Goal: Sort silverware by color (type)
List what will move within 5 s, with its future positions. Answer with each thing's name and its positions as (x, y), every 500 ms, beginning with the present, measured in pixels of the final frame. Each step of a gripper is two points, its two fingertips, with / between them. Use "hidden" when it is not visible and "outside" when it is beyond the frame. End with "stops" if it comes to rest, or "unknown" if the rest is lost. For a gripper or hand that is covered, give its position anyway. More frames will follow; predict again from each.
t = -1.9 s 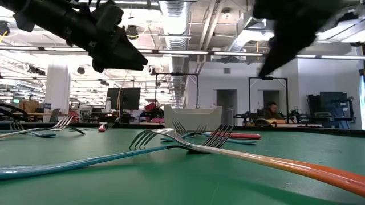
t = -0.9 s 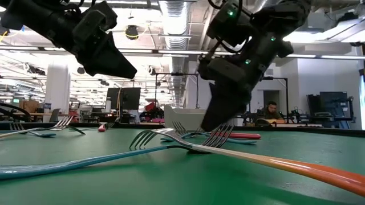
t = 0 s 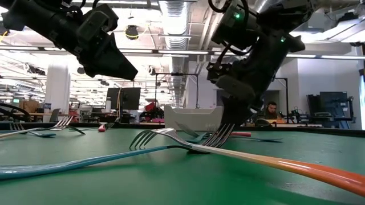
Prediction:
blue-handled fork: (240, 137) (253, 110) (230, 87) (207, 77) hidden hidden hidden hidden hidden hidden hidden
blue-handled fork: (205, 136) (214, 117) (236, 140) stops
red-handled fork: (216, 133) (229, 133) (229, 133) (229, 133) (229, 133) (229, 133) (229, 133) (229, 133) (207, 115) (186, 96) (164, 78)
robot's right gripper: (225, 142)/(226, 141) (237, 110)/(238, 110) (212, 83)/(212, 83) (196, 68)/(196, 68) (191, 89)/(191, 89) (191, 90)/(196, 91) (207, 96)/(207, 99) (223, 126)/(218, 127) (227, 141)/(225, 139) (185, 110)/(185, 110) (155, 63)/(155, 63)

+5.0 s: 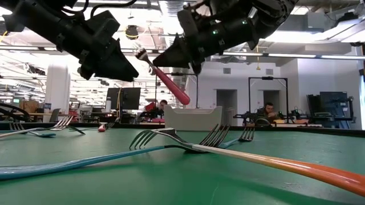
red-handled fork: (164, 78) (132, 111) (115, 128) (113, 129) (114, 129) (114, 131) (116, 128) (118, 128) (119, 129) (114, 118) (90, 64)
robot's left gripper: (133, 79)/(137, 76) (148, 55)/(151, 50) (134, 86)/(135, 86) (117, 113)/(108, 116) (116, 124)/(106, 127) (121, 136)/(116, 138) (126, 127)/(126, 127) (120, 72)/(120, 72) (119, 126)/(116, 128) (118, 135)/(116, 136) (107, 76)/(108, 75)
robot's right gripper: (155, 63)/(155, 63) (153, 60)/(153, 60) (160, 74)/(160, 74) (164, 83)/(166, 85) (165, 84)/(166, 86) (165, 85)/(167, 87) (165, 85)/(167, 87) (166, 86)/(168, 88) (165, 85)/(167, 87) (168, 89)/(170, 91) (169, 90)/(170, 92)

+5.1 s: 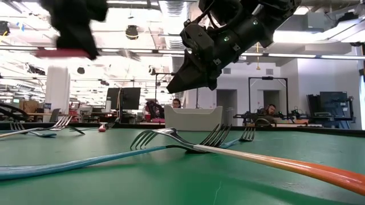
red-handled fork: (86, 54) (9, 26) hidden hidden hidden hidden hidden hidden hidden hidden hidden
robot's left gripper: (96, 59)/(97, 58) outside outside outside outside outside outside outside outside outside outside
robot's right gripper: (169, 90)/(170, 92) (169, 90)/(171, 92) (170, 91)/(171, 93) (169, 91)/(171, 93) (169, 91)/(171, 93) (170, 92)/(172, 94) (170, 92)/(172, 94) (170, 92)/(172, 94) (170, 92)/(172, 94) (170, 92)/(172, 94) (174, 85)/(176, 87)

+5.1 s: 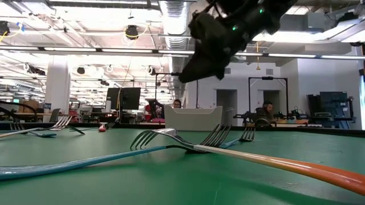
blue-handled fork: (237, 140) (237, 140) (237, 140) (237, 140) (237, 140) (237, 140) (237, 140) (234, 140) (227, 136) (218, 116) (198, 94)
robot's left gripper: outside (76, 76)/(79, 76) (93, 101)/(102, 99) (96, 121)/(106, 121) (102, 124)/(111, 124) (110, 122)/(119, 122) (134, 101)/(140, 99) (145, 93)/(150, 90) (146, 92)/(151, 88) (157, 76)/(161, 70) (190, 76)/(192, 68)
robot's right gripper: (180, 80)/(182, 83) (222, 81)/(224, 81) (232, 109)/(234, 109) (231, 109)/(233, 109) (231, 110)/(233, 111) (237, 113)/(238, 114) (250, 128)/(256, 135) (248, 128)/(252, 134) (234, 138)/(236, 140) (218, 96)/(218, 96) (208, 65)/(208, 65)

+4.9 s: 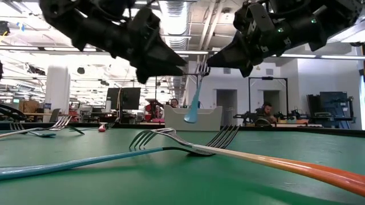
blue-handled fork: (197, 93) (203, 99) (206, 100) (208, 94) (209, 79) (208, 69) (205, 69) (201, 62) hidden hidden hidden
robot's left gripper: (183, 73)/(185, 65) (208, 74)/(211, 67) (207, 74)/(208, 74) (204, 57)/(204, 57) (202, 43)/(202, 43) (203, 40)/(203, 40) (181, 67)/(183, 65) (162, 79)/(165, 78) (158, 82)/(161, 81) (157, 82)/(160, 82) (150, 84)/(152, 84)
robot's right gripper: (208, 63)/(208, 63) (210, 68)/(210, 68) (210, 68)/(210, 69) (211, 46)/(214, 55) (204, 56)/(206, 65) (203, 57)/(203, 57) (205, 72)/(205, 72) (197, 55)/(197, 55) (193, 87)/(193, 87) (194, 93)/(198, 93) (187, 102)/(191, 106)

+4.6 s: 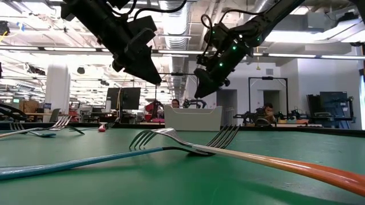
blue-handled fork: (113, 157) (113, 157) (113, 157) (113, 157) (113, 157) (113, 158) (106, 153) (160, 122) (184, 92) (186, 88) (187, 90)
orange-handled fork: (259, 159) (259, 159) (259, 159) (259, 159) (259, 159) (259, 159) (263, 156) (248, 150) (144, 136) (128, 142) (128, 142)
robot's left gripper: (157, 83)/(160, 82) (149, 83)/(151, 82) (146, 79)/(147, 78) (152, 90)/(151, 88) (145, 109)/(141, 107) (149, 107)/(146, 105) (151, 106)/(149, 105) (160, 102)/(160, 101) (182, 88)/(183, 86) (184, 87)/(186, 85) (185, 88)/(187, 86)
robot's right gripper: (195, 96)/(200, 95) (185, 102)/(189, 106) (195, 110)/(197, 117) (214, 108)/(216, 121) (235, 116)/(238, 131) (216, 139)/(222, 150) (225, 143)/(226, 145) (228, 106)/(228, 106) (232, 73)/(232, 72) (228, 68)/(228, 68) (231, 78)/(231, 78)

